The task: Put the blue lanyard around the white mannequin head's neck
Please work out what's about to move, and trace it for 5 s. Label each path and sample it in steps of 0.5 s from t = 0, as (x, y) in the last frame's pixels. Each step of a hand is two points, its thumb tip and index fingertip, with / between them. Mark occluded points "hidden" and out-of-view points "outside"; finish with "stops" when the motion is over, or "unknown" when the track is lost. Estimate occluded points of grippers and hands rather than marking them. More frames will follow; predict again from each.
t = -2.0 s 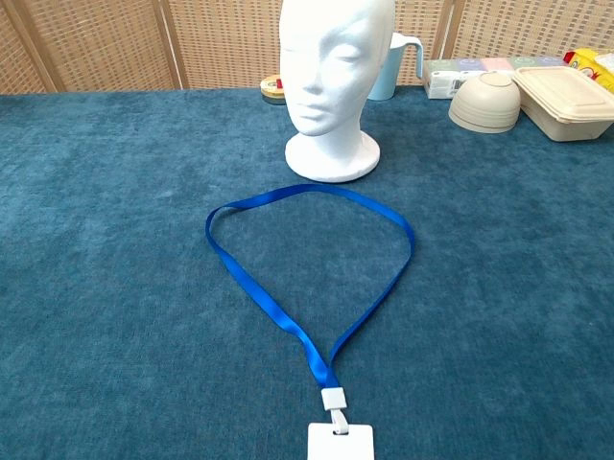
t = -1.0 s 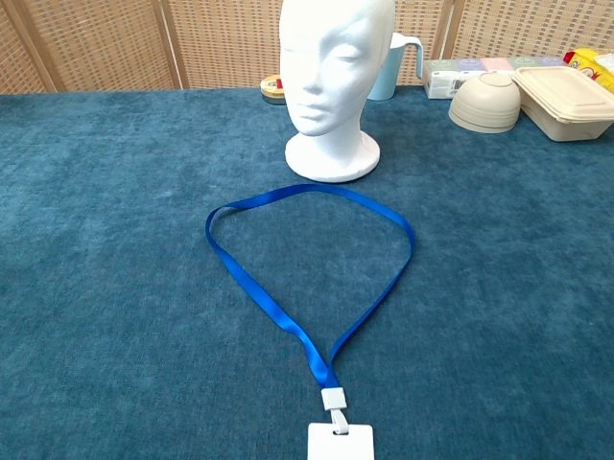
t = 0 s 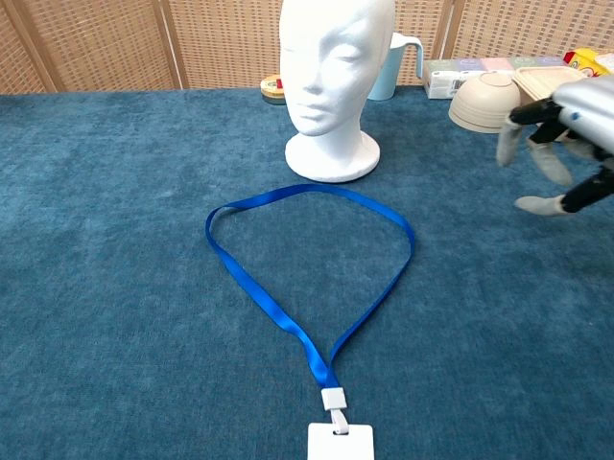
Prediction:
right robot hand: (518, 203)/(503, 163) (454, 221)/(441, 185) (438, 227)/(429, 195) (421, 231)/(412, 200) (405, 229)/(396, 198) (399, 231)/(391, 201) (408, 232)/(401, 204) (416, 226)/(412, 206) (419, 220)/(418, 209) (416, 218)/(417, 211) (417, 215)/(418, 209)

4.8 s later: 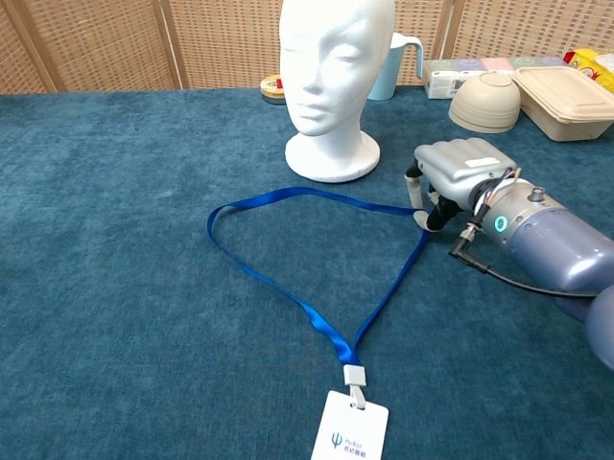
left robot hand: outside outside outside (65, 172)/(45, 138) (124, 182)/(103, 157) (178, 195)/(157, 178) (206, 207)/(185, 193) (221, 211)/(199, 199) (224, 215)/(202, 203) stops
right robot hand: (416, 215)/(417, 209) (418, 215)/(420, 209) (414, 218)/(415, 212) (410, 221)/(411, 215) (412, 221)/(413, 215) (415, 222)/(417, 216) (418, 224)/(420, 217) (421, 223)/(422, 216) (424, 224)/(425, 217) stops

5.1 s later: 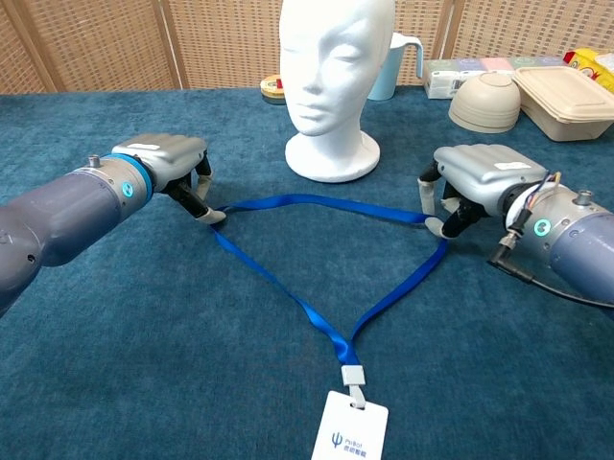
blue lanyard with white badge: (332, 314) (332, 314) (333, 313) (334, 313) (334, 314) (335, 314) (336, 314) (335, 312) (335, 310) (326, 293) (315, 223)
left robot hand: (224, 217)/(200, 202) (226, 215)/(200, 195) (227, 204)/(202, 190) (227, 199)/(205, 191) (229, 204)/(207, 195) (229, 206)/(209, 197) (228, 204)/(212, 200) (224, 200)/(211, 198) (224, 191)/(210, 189) (214, 147)/(200, 145) (205, 47)/(187, 44)
right robot hand: (428, 220)/(429, 215) (430, 220)/(431, 214) (431, 220)/(432, 214) (432, 221)/(433, 214) (434, 222)/(435, 216) (435, 222)/(437, 216) (438, 221)/(440, 215) (438, 217)/(439, 211) (434, 211)/(434, 205) (414, 173)/(415, 166) (413, 90)/(414, 82)

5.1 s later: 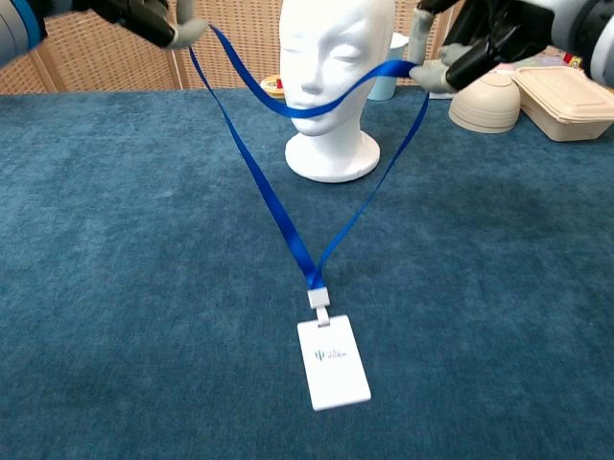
blue lanyard with white badge: (313, 206) (317, 130) (335, 103) (339, 65) (343, 63) (345, 65) (345, 69) (342, 73) (347, 92) (349, 141) (347, 167)
right robot hand: (413, 72)/(415, 63) (419, 10)/(421, 1) outside outside outside outside outside outside outside outside outside

